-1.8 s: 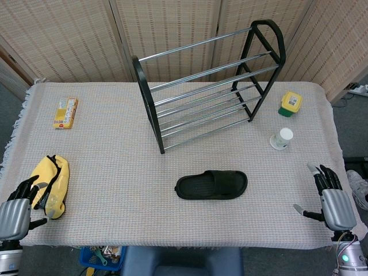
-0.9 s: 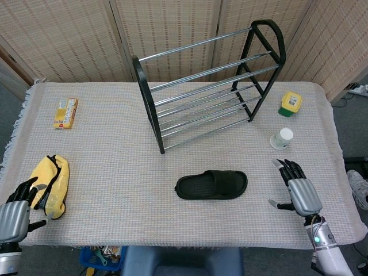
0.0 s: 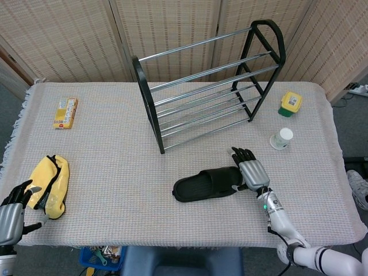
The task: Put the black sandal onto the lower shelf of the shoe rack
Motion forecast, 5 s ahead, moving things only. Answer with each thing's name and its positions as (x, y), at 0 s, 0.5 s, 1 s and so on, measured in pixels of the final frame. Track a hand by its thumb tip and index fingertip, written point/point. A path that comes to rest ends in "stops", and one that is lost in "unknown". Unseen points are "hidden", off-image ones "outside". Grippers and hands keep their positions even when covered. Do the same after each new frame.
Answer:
black sandal: (208, 184) (201, 182) (201, 182) (201, 182) (201, 182) (208, 177) (216, 168) (219, 164) (219, 164) (219, 164) (221, 160)
left robot hand: (48, 215)/(41, 189) (47, 215)/(40, 189) (48, 216)/(40, 189) (45, 218)/(38, 190) (42, 221)/(34, 193) (44, 219)/(36, 192) (47, 218)/(40, 190) (49, 217)/(42, 190) (49, 218)/(42, 191) (47, 218)/(39, 191) (43, 219)/(36, 192)
right robot hand: (232, 186)/(228, 150) (219, 168)/(217, 132) (212, 190)/(203, 154) (186, 208)/(168, 185) (179, 209)/(159, 189) (198, 212)/(177, 192) (221, 202)/(201, 181) (234, 191)/(220, 161) (229, 186)/(223, 152) (223, 182)/(219, 147) (222, 174)/(225, 139)

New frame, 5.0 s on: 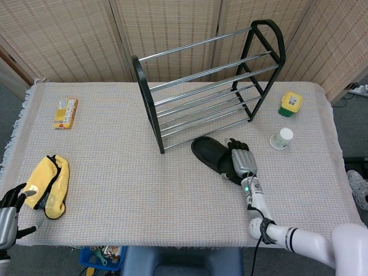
black sandal: (221, 160) (224, 160) (224, 158) (226, 155) (230, 147) (224, 135) (208, 123) (207, 118) (208, 117) (203, 118) (202, 119)
left robot hand: (43, 219)/(36, 192) (44, 219)/(37, 192) (44, 219)/(37, 193) (44, 219)/(37, 193) (45, 219)/(38, 192) (44, 219)/(37, 193) (41, 221)/(34, 195) (38, 223)/(30, 197) stops
right robot hand: (222, 174)/(225, 139) (232, 177)/(237, 143) (235, 176)/(239, 144) (237, 171)/(240, 146) (240, 164)/(244, 143) (234, 153)/(239, 133) (217, 142)/(223, 123) (215, 137)/(223, 119) (214, 135)/(224, 116) (208, 135)/(220, 113) (207, 138)/(222, 110)

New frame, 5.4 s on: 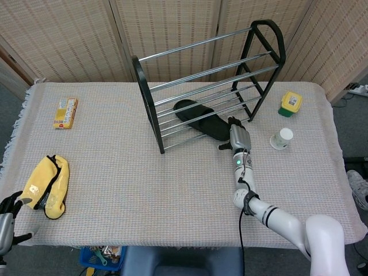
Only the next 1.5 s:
right robot hand: (214, 145)/(228, 116) (214, 151)/(225, 124) (214, 152)/(225, 123) (232, 152)/(241, 119)

